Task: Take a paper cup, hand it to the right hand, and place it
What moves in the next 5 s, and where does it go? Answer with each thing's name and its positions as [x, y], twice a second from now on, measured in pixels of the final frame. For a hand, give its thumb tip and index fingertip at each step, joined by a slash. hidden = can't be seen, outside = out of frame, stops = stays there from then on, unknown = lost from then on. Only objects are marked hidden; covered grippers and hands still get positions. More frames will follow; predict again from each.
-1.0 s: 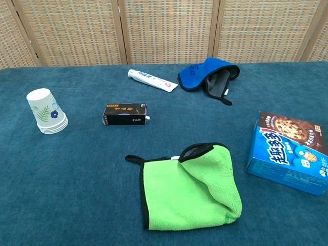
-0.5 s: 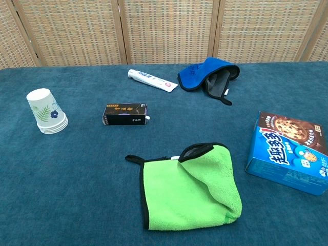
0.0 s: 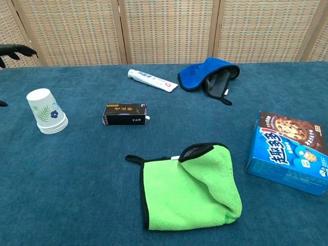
paper cup with fern and blue flower print: [46, 108] [46, 108] [46, 107] [47, 95] [71, 65] [137, 57] [198, 60] [216, 63] [215, 67] [214, 65] [214, 64]
stack of white paper cups with green flower print: [49, 113] [49, 113] [49, 113] [52, 100] [79, 68] [148, 59] [208, 62] [227, 65] [225, 69] [224, 65] [225, 64]
left robot hand: [7, 105]/[37, 54] [34, 113]/[59, 77] [36, 112]/[52, 86] [38, 100]/[47, 77] [63, 71]/[62, 47] [130, 61]/[122, 48] [190, 62]/[180, 50] [207, 66]/[198, 53] [207, 70]/[197, 57] stops
right robot hand: outside outside outside outside outside [327, 64]/[323, 23] [303, 64]/[276, 23] [253, 66]/[233, 36] [246, 63]/[239, 40] [244, 55]/[238, 43] [243, 56]/[238, 49]

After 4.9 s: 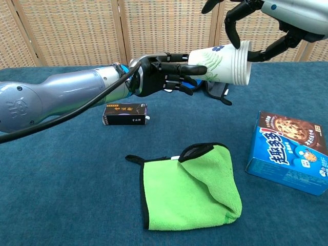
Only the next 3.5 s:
paper cup with fern and blue flower print: [214, 64] [214, 65] [180, 57] [114, 62] [55, 84] [43, 108] [45, 111] [45, 111]
stack of white paper cups with green flower print: [224, 64] [225, 65] [244, 64] [260, 76] [262, 93] [228, 99] [208, 95] [207, 95]
left robot hand: [207, 70]/[196, 58] [207, 71]/[197, 59] [172, 64]/[161, 51] [104, 68]/[102, 50] [44, 88]/[52, 65] [26, 102]/[40, 65] [5, 94]/[18, 43] outside
right robot hand: [242, 55]/[237, 48] [243, 57]/[239, 50] [268, 54]/[264, 47] [283, 64]/[278, 59] [280, 80]/[261, 76] [269, 76]/[216, 58] [309, 68]/[266, 11] outside

